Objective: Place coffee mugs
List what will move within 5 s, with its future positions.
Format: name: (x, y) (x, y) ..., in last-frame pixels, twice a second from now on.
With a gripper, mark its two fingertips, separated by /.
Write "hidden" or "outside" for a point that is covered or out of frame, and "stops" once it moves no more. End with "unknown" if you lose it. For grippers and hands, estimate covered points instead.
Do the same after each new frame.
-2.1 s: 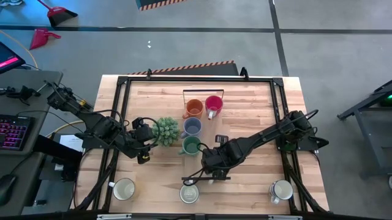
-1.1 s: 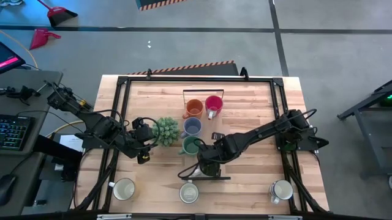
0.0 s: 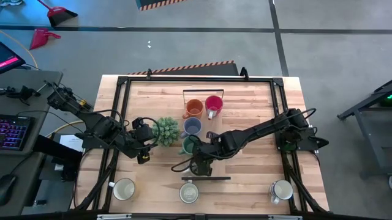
robot's left gripper: (156, 138)/(158, 145) (156, 138)/(158, 145) (156, 138)/(158, 145) (156, 138)/(158, 145) (156, 138)/(158, 145) (156, 138)/(158, 145) (156, 138)/(158, 145) (141, 153)/(142, 159) (126, 173)/(127, 180) (128, 173)/(129, 181) (133, 175)/(133, 182)
robot's right gripper: (200, 156)/(200, 156) (197, 159)/(197, 159) (196, 158)/(196, 157) (196, 158)/(196, 157) (197, 159)/(198, 157) (197, 159)/(198, 156) (194, 157)/(195, 154) (212, 155)/(212, 152) (219, 156)/(220, 153) (221, 160)/(222, 157) (223, 164)/(224, 161)

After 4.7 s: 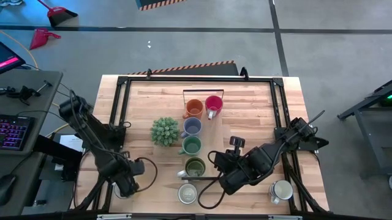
yellow mug with white interior: (125, 189) (126, 189) (137, 184) (148, 180) (156, 172) (164, 163) (183, 148) (199, 142) (208, 144) (217, 147) (217, 151)
robot's left gripper: (130, 172)/(131, 179) (134, 175)/(134, 182) (141, 173)/(141, 177) (154, 171)/(154, 171) (151, 162)/(151, 162) (156, 154)/(156, 154) (179, 134)/(179, 134) (204, 124)/(204, 125) (212, 130)/(212, 130) (217, 134)/(217, 134) (218, 143)/(218, 143)
robot's right gripper: (222, 161)/(222, 158) (224, 166)/(224, 163) (226, 169)/(226, 166) (228, 173)/(228, 170) (229, 174)/(229, 171) (228, 173)/(228, 170) (226, 167)/(227, 164) (231, 170)/(232, 166) (234, 174)/(235, 171) stops

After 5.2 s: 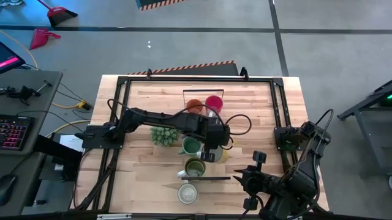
robot's right gripper: (235, 175)/(235, 172) (235, 176)/(235, 172) (236, 177)/(236, 174) (236, 177)/(236, 174) (237, 179)/(237, 176) (237, 180)/(238, 176) (237, 180)/(238, 176) (238, 180)/(238, 177) stops

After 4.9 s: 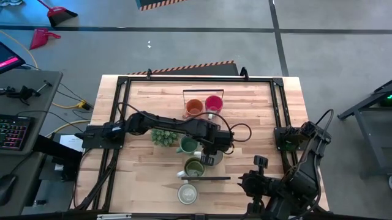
robot's left gripper: (214, 148)/(214, 150) (216, 146)/(216, 148) (215, 144)/(215, 149) (216, 142)/(216, 149) (203, 129)/(202, 136) (160, 123)/(159, 130) (155, 138)/(156, 144) (161, 128)/(162, 133) (162, 124)/(163, 130) stops
robot's right gripper: (239, 183)/(240, 179) (239, 183)/(240, 179) (239, 183)/(240, 179) (239, 183)/(240, 179) (236, 178)/(237, 175) (228, 162)/(229, 158) (228, 137)/(230, 134) (215, 138)/(216, 135) (214, 146)/(214, 144) (211, 148)/(211, 146) (209, 147)/(209, 145)

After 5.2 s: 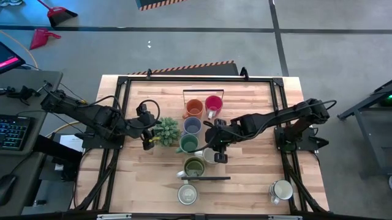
yellow mug with white interior: (213, 155) (213, 155) (213, 155) (213, 155) (217, 155) (216, 152) (216, 147) (215, 143) (216, 140) (216, 138) (215, 136)
robot's right gripper: (209, 147)/(209, 143) (211, 147)/(211, 142) (211, 150)/(211, 146) (213, 150)/(213, 147) (216, 149)/(216, 148) (219, 146)/(219, 146) (222, 143)/(222, 142) (222, 136)/(222, 136) (222, 140)/(222, 140) (225, 138)/(225, 138) (221, 140)/(221, 140)

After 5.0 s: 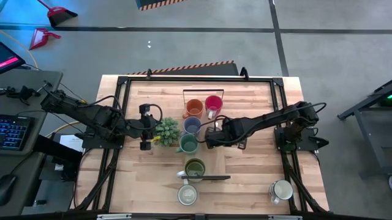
yellow mug with white interior: (215, 136) (214, 128) (214, 126) (212, 125) stops
robot's right gripper: (221, 140)/(221, 140) (220, 134)/(220, 134) (224, 133)/(224, 133) (224, 128)/(224, 128) (221, 129)/(221, 129) (218, 129)/(218, 129) (217, 128)/(219, 129) (215, 128)/(220, 129) (217, 125)/(222, 127) (210, 127)/(214, 126) (222, 160)/(222, 153)

